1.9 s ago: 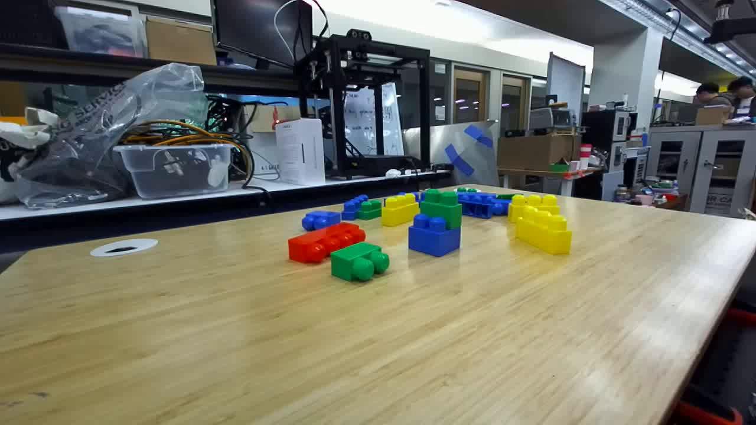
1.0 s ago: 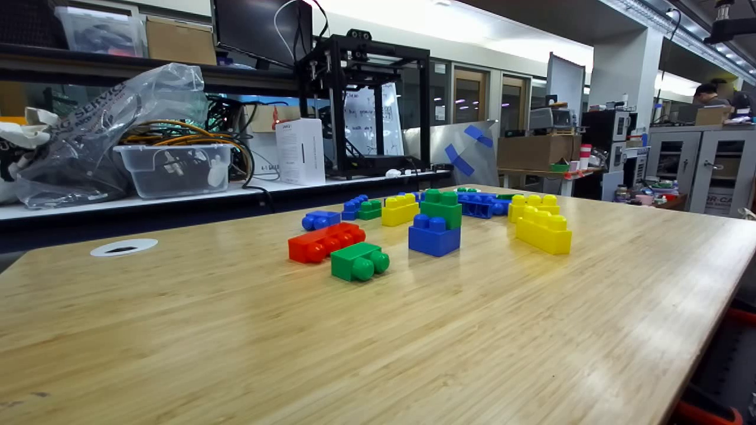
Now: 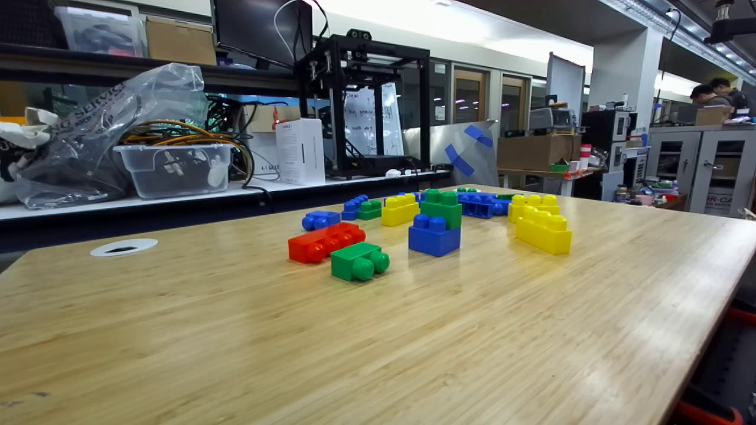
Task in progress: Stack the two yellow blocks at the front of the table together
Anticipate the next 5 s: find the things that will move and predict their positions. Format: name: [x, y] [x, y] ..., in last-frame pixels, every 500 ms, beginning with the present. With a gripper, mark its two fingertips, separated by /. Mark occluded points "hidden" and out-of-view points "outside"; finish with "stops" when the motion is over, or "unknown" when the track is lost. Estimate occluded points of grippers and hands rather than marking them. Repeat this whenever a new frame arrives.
gripper: outside [635, 10]/[611, 11] [599, 53]/[585, 54] [585, 74]/[579, 75] [576, 94]/[571, 97] [576, 99]/[572, 103] [568, 113]/[566, 118] [556, 143]/[560, 149] [544, 162]/[551, 169] [537, 179]/[546, 187] [530, 186]/[541, 196]

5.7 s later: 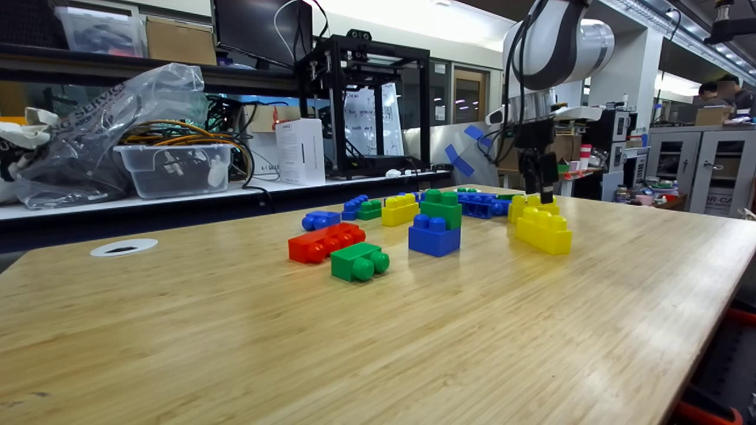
yellow building block: [534, 210] [534, 210] [534, 210] [536, 204] [552, 176] [563, 156] [564, 156] [567, 163] [557, 176] [551, 189] [548, 196]
gripper: [530, 192]/[546, 201] [526, 198]/[543, 207] [529, 205]/[539, 210] [532, 205]/[537, 208] [551, 173]/[553, 175] [566, 155]/[562, 156] [567, 155]/[556, 156] [573, 163]/[559, 164] [562, 174]/[546, 175] [557, 189]/[540, 189] [554, 194]/[537, 195]

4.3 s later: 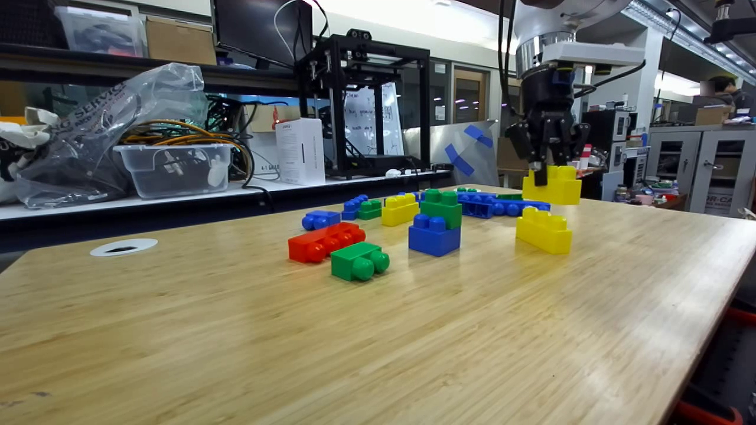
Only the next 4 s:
yellow building block: [552, 187] [548, 195] [547, 197] [546, 199] [550, 210] stops
gripper: [558, 184]/[541, 184] [555, 194]/[537, 195] [553, 195]/[536, 195] [552, 195]/[535, 196] [556, 206]/[540, 208] [556, 205]/[538, 207] [557, 180]/[519, 183] [564, 148]/[525, 149] [580, 126]/[546, 125]

